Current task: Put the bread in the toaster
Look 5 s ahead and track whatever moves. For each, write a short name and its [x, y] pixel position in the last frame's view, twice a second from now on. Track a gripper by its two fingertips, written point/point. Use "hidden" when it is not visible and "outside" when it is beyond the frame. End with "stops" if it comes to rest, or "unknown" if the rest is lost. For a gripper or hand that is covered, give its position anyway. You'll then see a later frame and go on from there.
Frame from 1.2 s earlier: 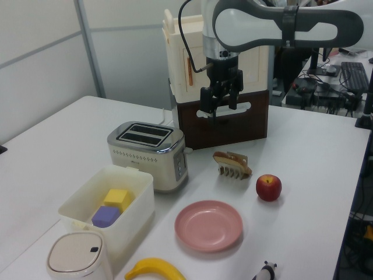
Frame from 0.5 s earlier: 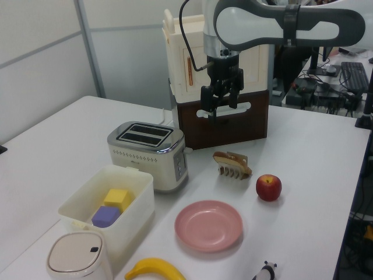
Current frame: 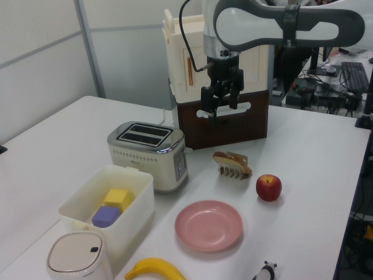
slice of bread: [232, 165] [232, 165] [232, 165] [232, 165] [232, 165] [232, 165] [227, 159] [216, 144] [194, 115] [167, 104] [146, 114]
gripper: [233, 109]/[213, 123] [236, 122]/[218, 138] [234, 135]/[217, 151] [233, 145]/[218, 162] [235, 150]/[221, 167] [231, 159]/[228, 163] [228, 156]/[226, 159] [220, 137]/[217, 139] [200, 105]/[197, 107] [173, 92]/[170, 94] [153, 108]/[150, 111]

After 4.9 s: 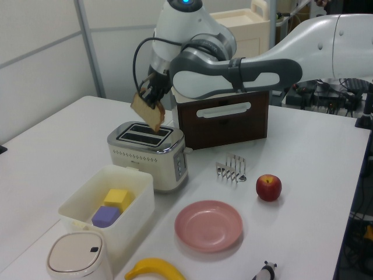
slice of bread: [147, 111] [141, 123] [142, 124] [144, 122] [147, 121] [148, 124] [148, 130] [145, 136] [141, 140] stops
gripper: [155, 104]/[152, 106] [146, 118]/[144, 120] [149, 117]/[146, 119] [151, 116]/[149, 118] [154, 113]/[151, 115] [155, 117]/[152, 119] [155, 124]/[152, 127] [161, 119]/[147, 130] [175, 118]/[156, 134] [216, 101]/[195, 116] [225, 98]/[202, 111]

